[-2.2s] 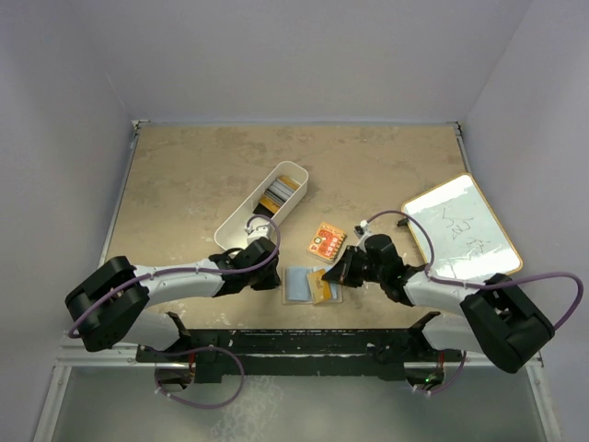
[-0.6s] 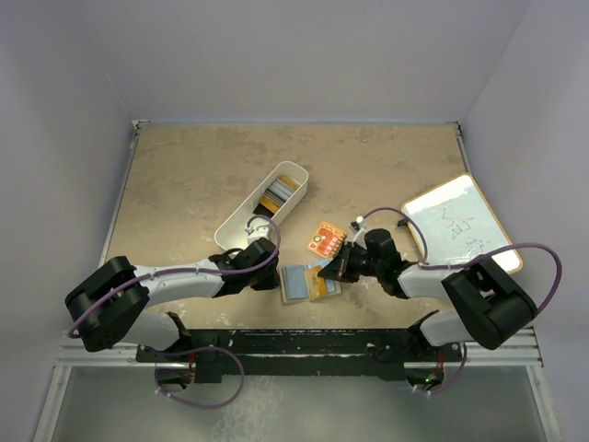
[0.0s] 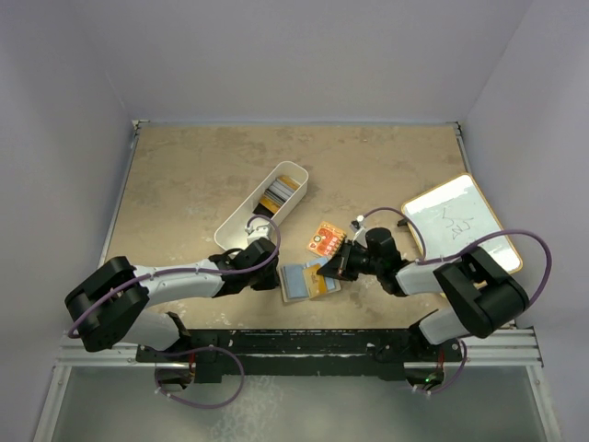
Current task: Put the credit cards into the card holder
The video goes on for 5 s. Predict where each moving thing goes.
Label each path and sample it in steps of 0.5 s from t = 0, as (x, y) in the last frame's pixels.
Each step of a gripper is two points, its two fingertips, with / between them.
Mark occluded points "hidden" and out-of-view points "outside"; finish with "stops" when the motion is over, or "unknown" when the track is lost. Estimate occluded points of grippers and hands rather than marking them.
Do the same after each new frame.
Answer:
beige card holder with blue sleeves: (309, 280) (309, 279) (308, 276) (307, 274) (308, 274) (311, 281) (312, 281) (315, 279) (319, 277) (321, 281) (319, 282)
robot's left gripper: (279, 282)/(280, 282) (278, 281)/(279, 281) (275, 280)/(277, 280) (274, 278)/(276, 278) (277, 275)/(278, 275) (282, 275)/(283, 275) (282, 276)/(284, 276) (285, 278)/(287, 278) (289, 283)/(291, 283) (292, 286)/(293, 286) (292, 287)/(293, 287)

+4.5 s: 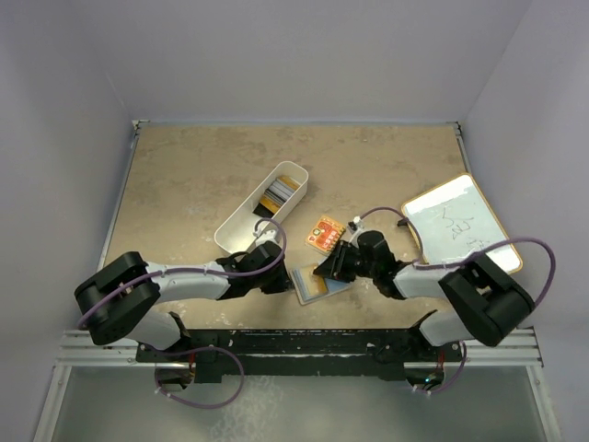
beige card holder with blue sleeves: (321, 281) (319, 282) (318, 284) (317, 284) (317, 285) (317, 285) (317, 285) (316, 285) (309, 285) stops
robot's right gripper: (314, 271)/(318, 272) (312, 275)/(319, 276) (315, 280)/(319, 280) (323, 278)/(323, 278) (315, 280)/(315, 280) (315, 279)/(324, 278) (325, 275)/(350, 274) (318, 278)/(338, 278) (307, 274)/(322, 274) (300, 282)/(310, 283) (304, 285)/(306, 285)

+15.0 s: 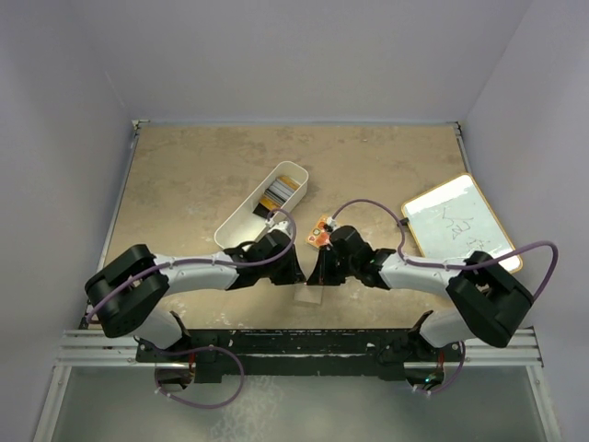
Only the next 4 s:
robot's left gripper: (303, 280)/(305, 279) (304, 279)/(306, 279) (303, 278)/(306, 277) (270, 233)/(289, 230) (223, 215)/(251, 209) (223, 230)/(252, 225) (228, 231)/(256, 226) (231, 228)/(259, 224) (232, 225)/(259, 221)
robot's right gripper: (309, 282)/(309, 282) (309, 283)/(309, 283) (309, 280)/(311, 280) (315, 255)/(332, 254) (323, 228)/(352, 226) (327, 241)/(355, 239) (325, 239)/(353, 236) stops

